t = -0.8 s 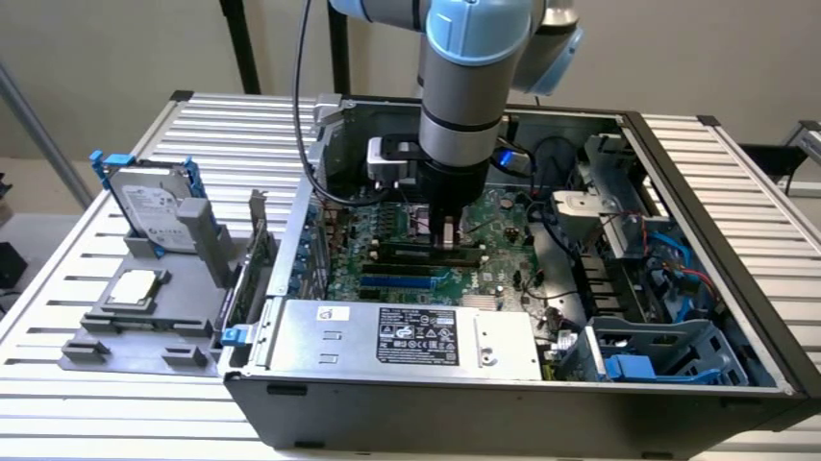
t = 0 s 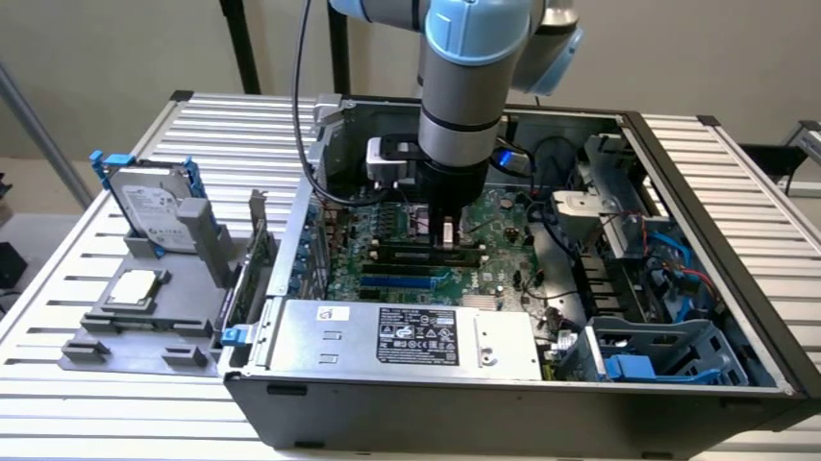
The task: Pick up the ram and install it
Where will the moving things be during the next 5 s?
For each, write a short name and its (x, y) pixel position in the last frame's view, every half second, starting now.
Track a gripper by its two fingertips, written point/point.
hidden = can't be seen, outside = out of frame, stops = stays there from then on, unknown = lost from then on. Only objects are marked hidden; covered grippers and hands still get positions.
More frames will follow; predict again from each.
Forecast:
gripper: (435, 249)/(436, 258) (436, 243)/(437, 254) (436, 235)/(437, 246) (435, 233)/(436, 237) (435, 234)/(435, 235) (435, 234)/(435, 235) (435, 234)/(435, 235) (435, 236)/(435, 236) (434, 239)/(434, 239) stops

